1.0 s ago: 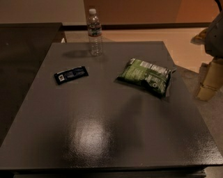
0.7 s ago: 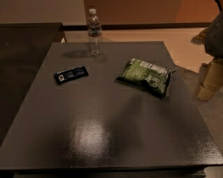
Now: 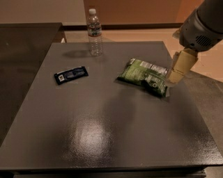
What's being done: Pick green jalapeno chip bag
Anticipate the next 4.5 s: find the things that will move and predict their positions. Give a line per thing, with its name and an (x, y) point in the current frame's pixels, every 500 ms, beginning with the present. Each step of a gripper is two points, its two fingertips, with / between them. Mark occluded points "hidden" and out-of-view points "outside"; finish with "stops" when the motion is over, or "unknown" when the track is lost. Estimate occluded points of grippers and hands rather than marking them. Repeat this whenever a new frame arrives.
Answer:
green jalapeno chip bag: (146, 76) (146, 76) (146, 76) (146, 76) (146, 76) (146, 76) (146, 75) (146, 72) (145, 67) (146, 57)
robot gripper: (169, 85)/(173, 35) (157, 80)/(164, 37) (150, 81)/(158, 44) (147, 85)/(155, 52) (145, 89)/(153, 60) (144, 88)/(152, 63) (144, 84)/(150, 68) (144, 78)/(148, 70) (145, 71)/(148, 65) (144, 61)/(147, 55)

